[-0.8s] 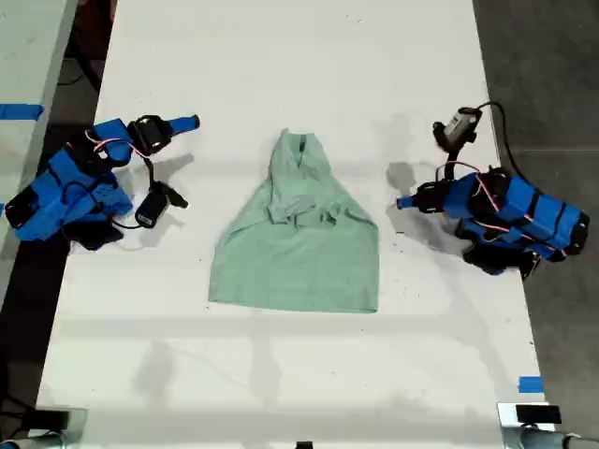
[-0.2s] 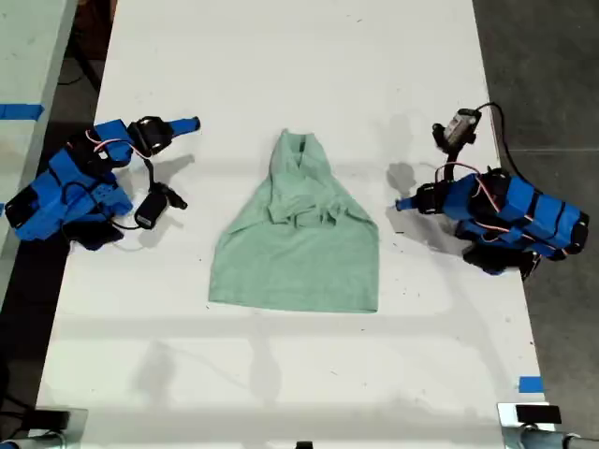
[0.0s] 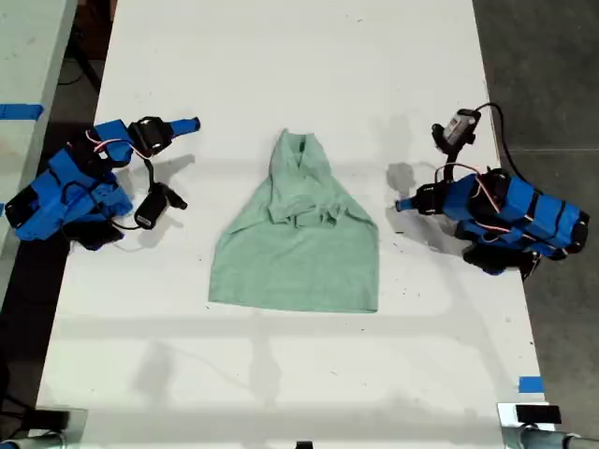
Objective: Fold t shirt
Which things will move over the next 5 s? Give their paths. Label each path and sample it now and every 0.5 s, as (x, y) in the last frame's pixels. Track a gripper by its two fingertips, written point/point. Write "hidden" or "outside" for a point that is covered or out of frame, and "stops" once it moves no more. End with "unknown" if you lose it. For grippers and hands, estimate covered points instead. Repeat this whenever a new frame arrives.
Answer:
robot's right gripper: (403, 206)/(401, 206) (404, 210)/(403, 209) (407, 228)/(404, 227) (388, 248)/(364, 245) (389, 250)/(388, 250) (338, 251)/(337, 251) (313, 249)/(289, 254) (381, 216)/(378, 215) (399, 217)/(398, 217) stops

